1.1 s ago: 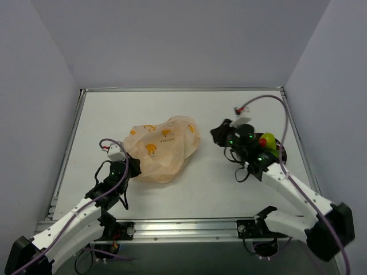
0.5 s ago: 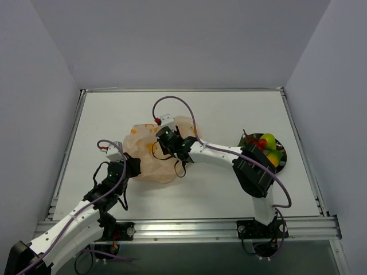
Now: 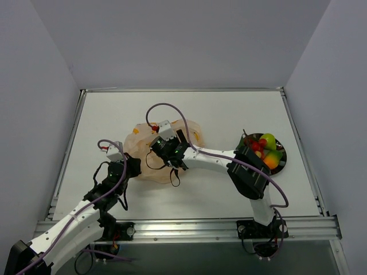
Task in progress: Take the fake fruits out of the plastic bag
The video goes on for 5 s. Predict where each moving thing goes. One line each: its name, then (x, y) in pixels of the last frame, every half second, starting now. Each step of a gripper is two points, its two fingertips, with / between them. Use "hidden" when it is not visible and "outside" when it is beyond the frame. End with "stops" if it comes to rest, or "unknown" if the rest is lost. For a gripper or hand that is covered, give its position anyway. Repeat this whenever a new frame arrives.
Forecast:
translucent peach plastic bag: (163, 150) (162, 148) (158, 139) (166, 150) (166, 150) (164, 151) stops
bumpy green fake fruit: hidden hidden (164, 147) (153, 154) (159, 158) (160, 159) (161, 159) (164, 154) (170, 137) (216, 138) (271, 148)
robot's left gripper: (140, 159)/(140, 159) (140, 159)/(140, 159) (137, 156)/(137, 156) (143, 160)/(143, 160) (139, 168)/(139, 168) stops
robot's right gripper: (171, 150)/(183, 145) (176, 142)/(176, 142) (171, 123)/(171, 123) (191, 146)/(191, 146) (167, 141)/(179, 137) (151, 156)/(167, 149) (150, 155)/(163, 150) (152, 158)/(163, 154) (159, 135)/(171, 131) (236, 122)/(248, 127) (276, 138)/(285, 148)

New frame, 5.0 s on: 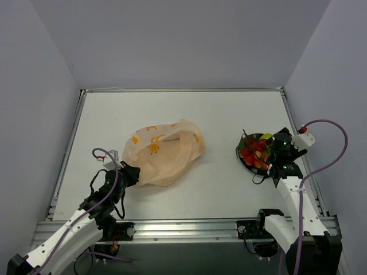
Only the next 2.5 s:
robot's left gripper: (139, 168)/(139, 168) (140, 169)/(140, 169) (140, 170)/(140, 170) (141, 169)/(141, 169) (140, 165)/(142, 164) (127, 156)/(143, 151)
robot's right gripper: (276, 138)/(285, 148) (269, 140)/(278, 149) (268, 141)/(279, 153) (267, 139)/(281, 153) (273, 134)/(287, 149) (263, 117)/(279, 128)

